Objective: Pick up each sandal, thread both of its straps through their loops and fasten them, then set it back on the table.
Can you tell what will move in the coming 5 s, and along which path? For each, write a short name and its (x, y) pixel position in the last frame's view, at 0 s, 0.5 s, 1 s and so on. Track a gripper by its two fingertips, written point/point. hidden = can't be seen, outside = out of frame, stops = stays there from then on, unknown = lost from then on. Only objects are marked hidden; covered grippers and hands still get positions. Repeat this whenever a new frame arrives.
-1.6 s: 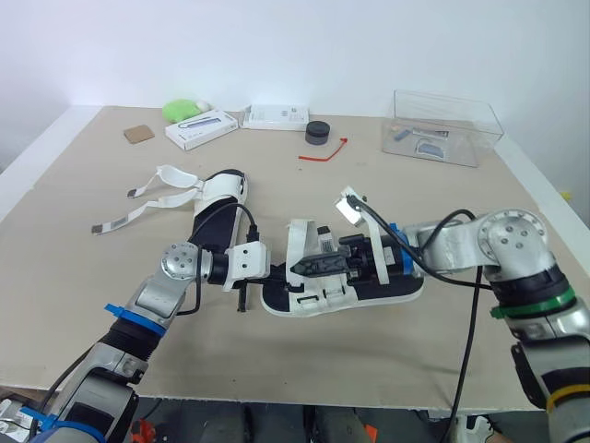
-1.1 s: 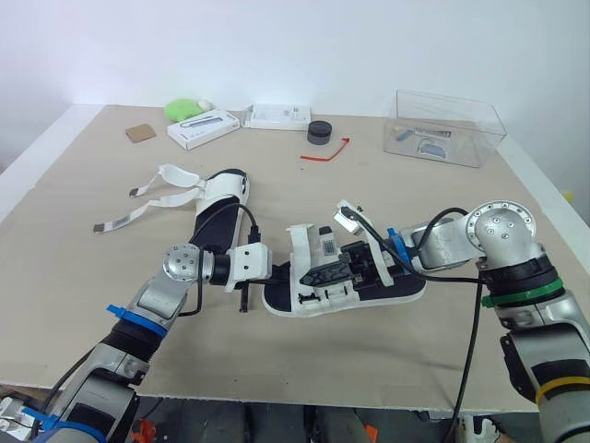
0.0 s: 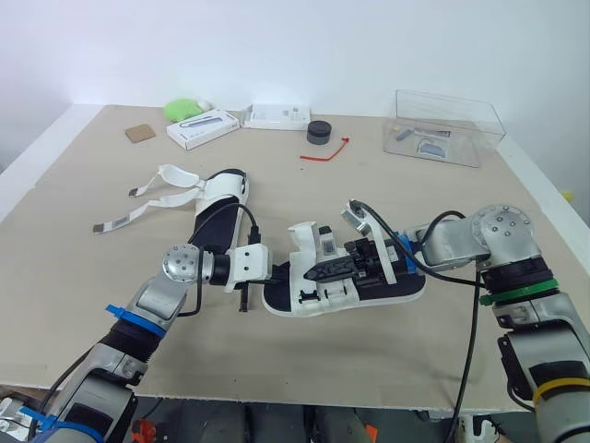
right gripper: (303, 275)/(305, 275) (304, 282)/(305, 281) (304, 289)/(306, 288) (304, 295)/(306, 293) (302, 296)/(304, 294) (296, 281)/(298, 279) (298, 281)/(303, 275) (302, 299)/(312, 277) (308, 329)/(323, 302) (299, 334)/(314, 309) (302, 331)/(307, 326)

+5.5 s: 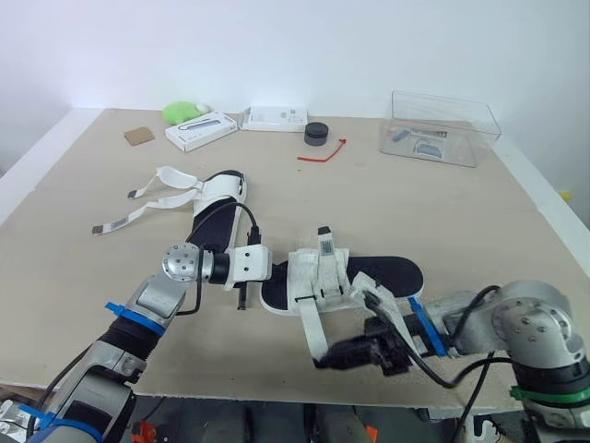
right gripper: (314, 365)/(318, 360) (325, 385)/(326, 370) (324, 343)/(321, 281) (299, 310)/(318, 340) (292, 315)/(304, 333) (297, 305)/(301, 306) (294, 264)/(298, 262) (296, 252)/(303, 245) (287, 239)/(306, 220) (284, 238)/(288, 234) (300, 244)/(304, 234)

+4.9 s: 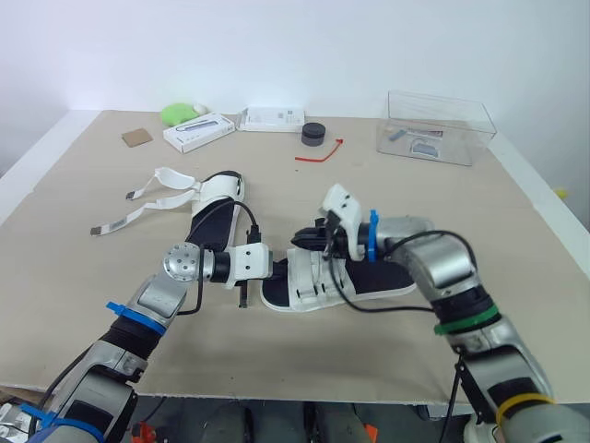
black and white strap sandal: (336, 274) (336, 281) (329, 283) (322, 290) (329, 232) (403, 208) stops
black and white strap sandal: (211, 213) (202, 215) (197, 216) (196, 216) (196, 216) (194, 216) (194, 216) (195, 217) (197, 216) (198, 215) (203, 220)
left gripper: (289, 278)/(287, 269) (293, 284)/(289, 254) (279, 303)/(275, 260) (277, 313)/(271, 267) (280, 282)/(269, 241) (298, 250)/(274, 219) (301, 271)/(282, 233) (275, 239)/(239, 217) (258, 219)/(210, 207) (254, 214)/(205, 207) (253, 215)/(208, 210)
right gripper: (290, 241)/(295, 234) (339, 256)/(338, 231) (341, 267)/(330, 240) (332, 264)/(323, 253) (354, 227)/(354, 231) (411, 212)/(419, 209) (400, 210)/(426, 201) (355, 233)/(373, 207) (319, 245)/(330, 207) (305, 243)/(312, 205) (300, 246)/(308, 209)

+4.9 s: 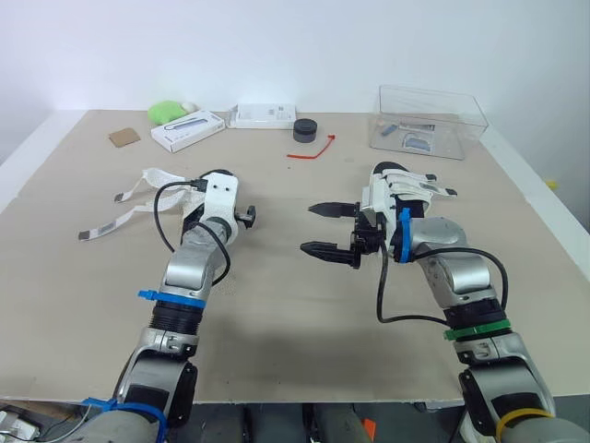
black and white strap sandal: (199, 215) (220, 240) (240, 264) (251, 280) (247, 285) stops
left gripper: (252, 207)/(205, 203) (256, 246)/(223, 236) (260, 286)/(242, 269) (259, 310)/(250, 290) (256, 319)/(247, 297) (254, 326)/(246, 296) (230, 355)/(228, 305) (244, 301)/(234, 263) (248, 257)/(239, 238) (249, 231)/(246, 229) (261, 208)/(259, 209)
right gripper: (300, 246)/(308, 209) (301, 244)/(310, 209) (302, 241)/(313, 209) (304, 244)/(315, 212) (304, 247)/(314, 216) (303, 250)/(313, 218) (311, 267)/(314, 241) (301, 277)/(305, 266) (295, 288)/(299, 284) stops

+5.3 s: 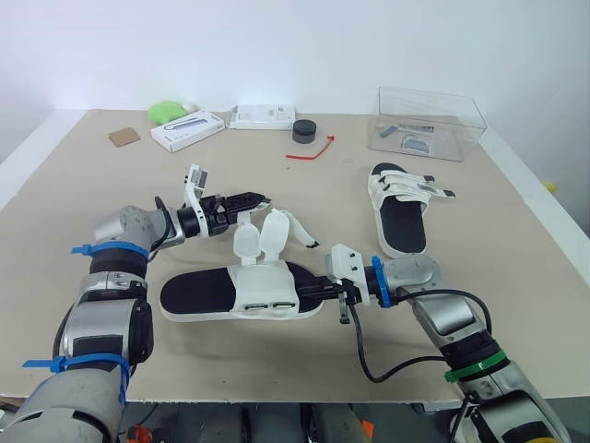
left gripper: (265, 197)/(265, 202) (268, 204)/(268, 206) (271, 211)/(270, 211) (272, 223)/(269, 222) (263, 254)/(255, 262) (260, 276)/(256, 289) (239, 252)/(238, 300) (226, 298)/(233, 345) (245, 321)/(257, 356) (254, 304)/(263, 324) (246, 285)/(250, 293)

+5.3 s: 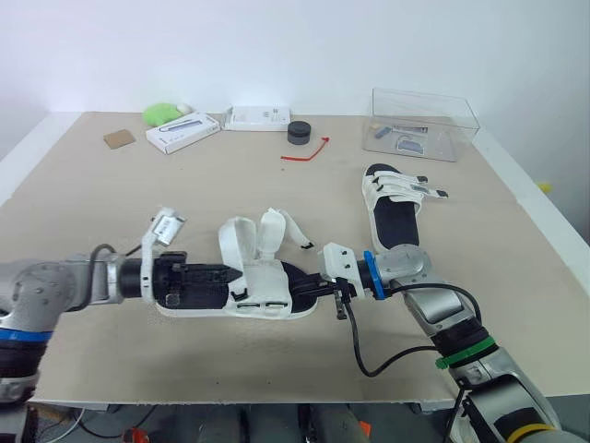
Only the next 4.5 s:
left gripper: (242, 274)/(242, 274) (245, 279)/(247, 279) (249, 284)/(251, 283) (253, 290)/(255, 289) (255, 303)/(258, 302) (256, 293)/(259, 292) (257, 277)/(261, 275) (259, 271)/(263, 269) (265, 305)/(270, 302) (238, 306)/(241, 323)

